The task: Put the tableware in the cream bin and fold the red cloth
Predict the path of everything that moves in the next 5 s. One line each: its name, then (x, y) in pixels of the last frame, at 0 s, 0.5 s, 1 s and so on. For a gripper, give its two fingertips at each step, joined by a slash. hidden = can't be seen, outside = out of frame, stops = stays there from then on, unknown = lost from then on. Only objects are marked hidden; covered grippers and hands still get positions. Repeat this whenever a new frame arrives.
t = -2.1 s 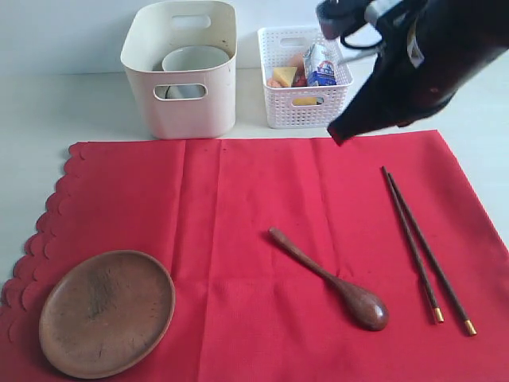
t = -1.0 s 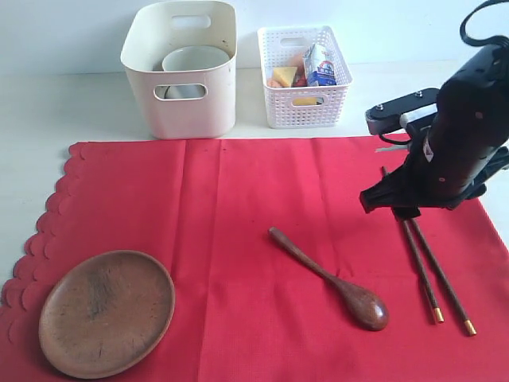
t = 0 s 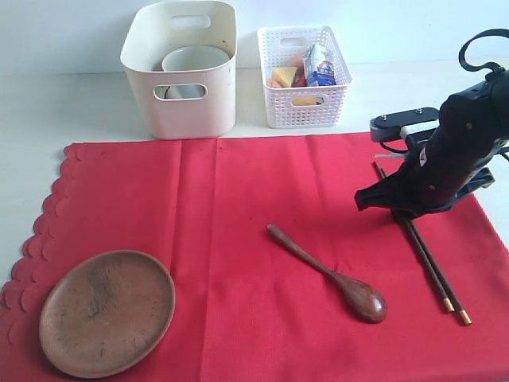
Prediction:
dark gold-tipped chopstick: (412, 235) (416, 240) (418, 240) (415, 239) (413, 237) (421, 232) (414, 210) (388, 178) (355, 148) (302, 96) (255, 56)
dark gold-tipped chopstick: (423, 244) (427, 250) (429, 250) (424, 247) (418, 244) (425, 241) (418, 219) (392, 187) (359, 157) (306, 106) (259, 66)
robot's right gripper: (393, 226)/(409, 223) (398, 219)/(408, 217) (400, 210)/(424, 208) (387, 232)/(428, 230) (400, 230)/(405, 229) (409, 215)/(413, 215) (407, 210)/(412, 210) (369, 166)/(374, 166) (339, 145)/(344, 145) (288, 93)/(291, 93) (237, 44)/(240, 45)

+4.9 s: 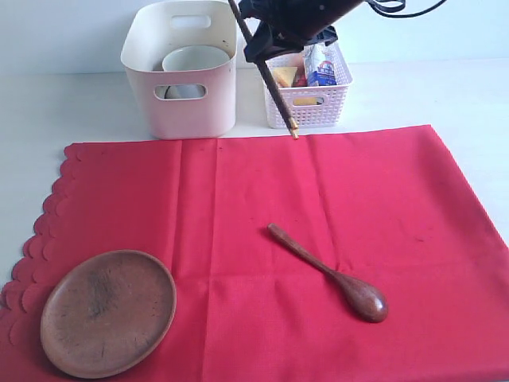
dark gold-tipped chopstick: (260, 60) (235, 40) (216, 8) (186, 2) (197, 23) (208, 44) (217, 60) stops
dark gold-tipped chopstick: (264, 70) (236, 49) (213, 16) (184, 6) (185, 26) (186, 46) (187, 62) stops
robot's right gripper: (246, 55)/(250, 56) (220, 24)/(223, 26) outside outside outside outside outside outside (182, 24)/(182, 23) (285, 144)/(285, 144) (320, 257)/(321, 257)

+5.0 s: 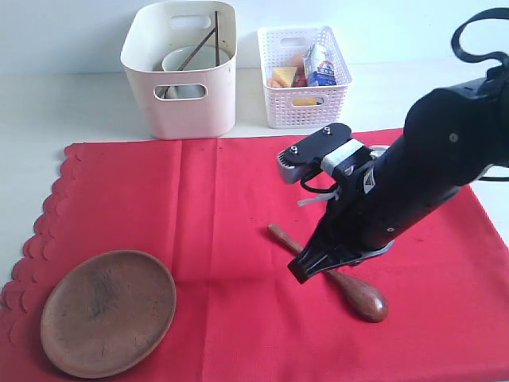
brown wooden spoon: (334, 275) (334, 275) (334, 275) (334, 275) (335, 274) (335, 274) (335, 269) (319, 223) (250, 86) (190, 37) (178, 14)
robot's right gripper: (320, 257)/(321, 257) (323, 275)/(343, 262) (319, 276)/(342, 261) (321, 281)/(339, 269) (325, 279)/(341, 268) (328, 269)/(332, 266) (316, 284)/(340, 268) (313, 235)/(323, 228) (239, 92)/(250, 88) (170, 18)/(180, 13) outside

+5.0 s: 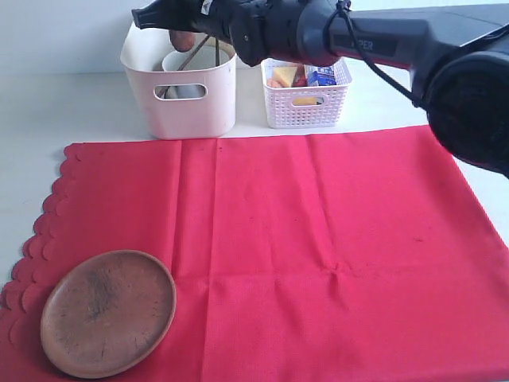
round brown plate: (108, 314) (108, 314) (108, 314) (108, 314) (108, 314) (108, 314) (108, 314) (108, 314) (108, 314) (108, 316) (108, 302)
robot's right gripper: outside (155, 16)/(201, 15) outside (196, 15)/(197, 15) (168, 167)/(168, 167) (177, 213)/(178, 212) (165, 224)/(188, 210) (158, 256)/(183, 246) (145, 268)/(171, 258) (152, 281)/(163, 277) (143, 251)/(149, 248)

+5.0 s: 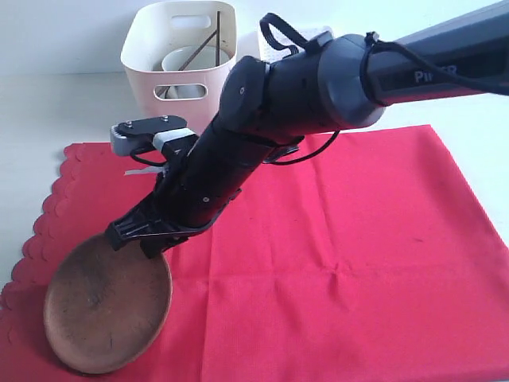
dark gold-tipped chopstick: (187, 64) (187, 64) (187, 64) (167, 56) (158, 54) (165, 60) stops
round brown plate: (108, 302) (121, 213) (164, 2) (171, 44) (178, 71) (186, 74) stops
robot's right gripper: (143, 251)/(149, 248) (167, 183)/(172, 183) outside (226, 13)/(232, 18) (215, 2)/(238, 23) outside outside outside (481, 67)/(481, 67) outside outside

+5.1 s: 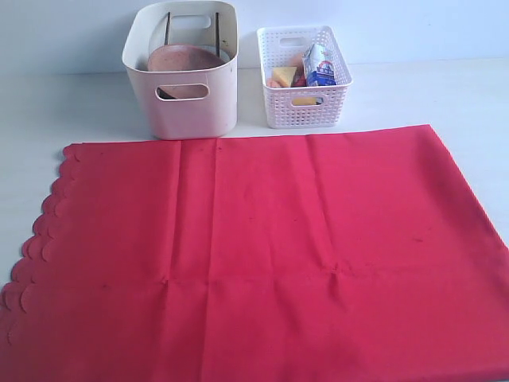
red scalloped cloth: (259, 258) (259, 258) (259, 258) (255, 259) (247, 260) (241, 260) (242, 261) (244, 262) stops
robot's left gripper: outside (34, 104)/(35, 103) (93, 181)/(142, 185) (95, 190)/(149, 198) (125, 192)/(126, 192) (118, 151)/(120, 152) (116, 126)/(118, 126) (119, 200)/(130, 203) (96, 192)/(156, 213) (57, 183)/(122, 196) (88, 178)/(151, 196)
robot's right gripper: outside outside outside outside outside (409, 148)/(409, 148) (309, 235)/(310, 235) stops

